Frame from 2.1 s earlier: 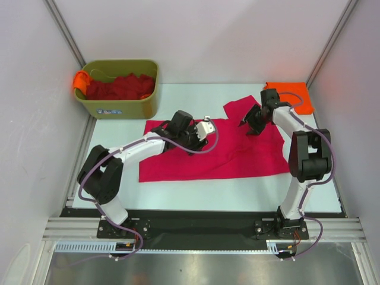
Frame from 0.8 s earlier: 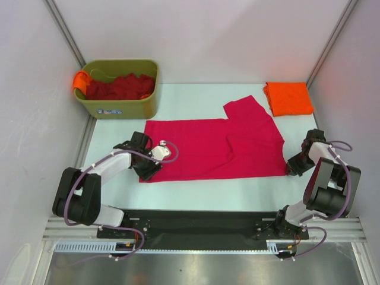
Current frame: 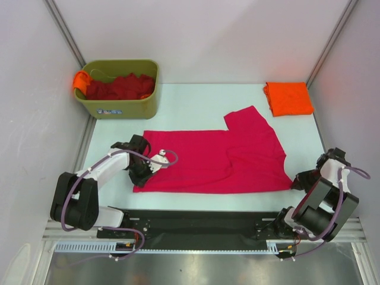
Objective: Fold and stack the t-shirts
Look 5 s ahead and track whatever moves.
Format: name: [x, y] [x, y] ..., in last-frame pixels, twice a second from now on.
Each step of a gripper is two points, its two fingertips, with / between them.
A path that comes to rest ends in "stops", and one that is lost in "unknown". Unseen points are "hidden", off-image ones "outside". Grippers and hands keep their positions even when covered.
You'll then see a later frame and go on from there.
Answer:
crimson t-shirt: [217, 160] [214, 163] [214, 163] [214, 163] [214, 163] [215, 163] [211, 165] [209, 168] [211, 172] stops
robot's left gripper: [142, 186]/[142, 186] [132, 150]/[141, 159] [133, 132]/[144, 135] [136, 135]/[147, 137] [138, 135]/[149, 138] [147, 135]/[147, 135] [144, 132]/[144, 132] [144, 139]/[144, 139] [142, 149]/[142, 149] [141, 153]/[141, 153] [140, 162]/[140, 162]
robot's right gripper: [293, 187]/[293, 187] [300, 141]/[309, 152] [260, 96]/[268, 98] [247, 111]/[256, 112] [251, 112]/[251, 112] [251, 109]/[251, 109] [263, 132]/[263, 132] [267, 157]/[267, 157] [278, 166]/[278, 166] [283, 169]/[283, 169] [277, 173]/[277, 173]

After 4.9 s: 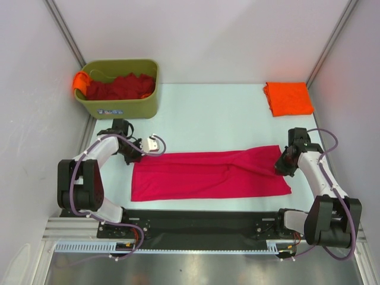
robot's left gripper: [140, 161]/[140, 161] [137, 157]/[139, 167] [139, 146]/[143, 158] [140, 147]/[144, 158] [140, 146]/[145, 158] [140, 147]/[145, 158] [140, 147]/[146, 158] [138, 142]/[148, 151] [144, 149]/[148, 153] [145, 150]/[145, 150] [144, 149]/[144, 149]
robot's right gripper: [277, 173]/[277, 173] [277, 168]/[285, 174] [249, 154]/[256, 157] [245, 156]/[252, 158] [246, 157]/[246, 157] [240, 179]/[240, 179] [232, 177]/[245, 179] [278, 151]/[285, 157] [277, 157]/[278, 157] [280, 159]/[280, 159] [278, 159]/[283, 164]

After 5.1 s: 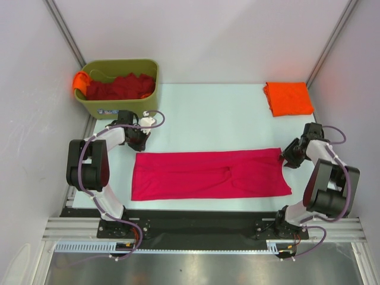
crimson t-shirt: [211, 175] [211, 175] [210, 175] [208, 175] [204, 169] [202, 156] [208, 150] [211, 147] stops
robot's left gripper: [145, 149]/[145, 149] [144, 150]/[144, 150] [142, 151]/[142, 151] [146, 159]/[146, 159] [148, 176]/[148, 176] [161, 184]/[161, 184] [173, 187]/[173, 187] [179, 186]/[179, 186] [174, 179]/[177, 187] [158, 162]/[164, 174] [157, 174]/[163, 186]
robot's right gripper: [280, 160]/[285, 164] [283, 168]/[287, 174] [282, 187]/[284, 195] [281, 188]/[281, 188] [265, 144]/[265, 144] [245, 107]/[245, 107] [249, 99]/[249, 99] [246, 95]/[246, 95] [255, 86]/[265, 93] [238, 149]/[248, 155] [216, 187]/[219, 189]

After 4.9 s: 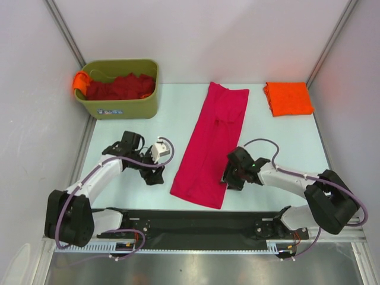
crimson t-shirt: [211, 147] [214, 146] [220, 147] [221, 148] [221, 148] [222, 135] [223, 127] stops
robot's left gripper: [158, 170]/[163, 182] [161, 176]/[165, 190] [180, 186]/[175, 202] [196, 199]/[188, 209] [196, 198]/[196, 198] [204, 151]/[204, 151] [205, 128]/[205, 128] [203, 125]/[205, 130] [198, 115]/[202, 122] [202, 156]/[202, 164] [200, 159]/[199, 168]
robot's right gripper: [220, 183]/[228, 187] [227, 188]/[227, 188] [239, 186]/[245, 190] [240, 201]/[246, 204] [241, 204]/[241, 204] [243, 163]/[243, 163] [244, 138]/[244, 138] [244, 130]/[248, 133] [241, 130]/[244, 131] [242, 160]/[245, 162] [242, 161]/[249, 164]

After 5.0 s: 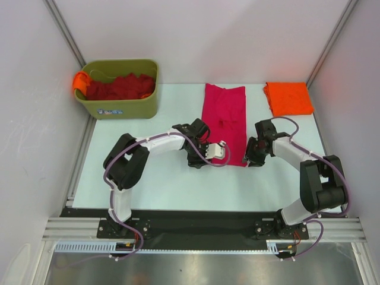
crimson t-shirt: [224, 126] [223, 129] [223, 145] [218, 160] [217, 156] [218, 150] [218, 148] [218, 148] [218, 148] [220, 147] [222, 145]
robot's left gripper: [200, 159]/[200, 168] [201, 161]/[201, 161] [195, 171]/[195, 171] [181, 192]/[181, 192] [192, 144]/[192, 144] [196, 126]/[196, 126] [194, 115]/[199, 122] [187, 116]/[194, 122] [191, 127]/[198, 131] [201, 125]/[201, 125] [206, 119]/[206, 119]
robot's right gripper: [242, 162]/[249, 165] [244, 164]/[244, 164] [245, 180]/[245, 180] [243, 197]/[243, 197] [244, 151]/[244, 151] [245, 133]/[245, 133] [245, 119]/[252, 125] [240, 118]/[249, 122] [239, 128]/[239, 128] [243, 127]/[243, 127] [248, 126]/[248, 126]

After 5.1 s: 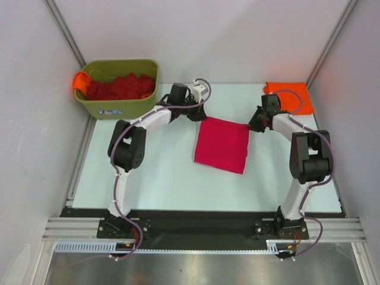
crimson t-shirt: [222, 145] [221, 147] [223, 144] [236, 130] [260, 107] [271, 99] [279, 95] [285, 93] [290, 90] [293, 88] [294, 94]
robot's left gripper: [207, 118]/[207, 118] [195, 113]/[203, 117] [182, 119]/[190, 124] [172, 117]/[181, 124] [166, 121]/[176, 129] [164, 122]/[174, 130] [163, 122]/[173, 131] [163, 121]/[173, 130] [163, 121]/[173, 130] [162, 124]/[171, 133] [161, 119]/[170, 129]
robot's right gripper: [248, 127]/[249, 128] [244, 137]/[254, 143] [242, 144]/[242, 145] [255, 116]/[255, 116] [273, 95]/[273, 95] [287, 83]/[287, 83] [295, 80]/[295, 80] [303, 77]/[303, 77] [306, 75]/[306, 75] [316, 73]/[316, 73] [312, 84]/[312, 84]

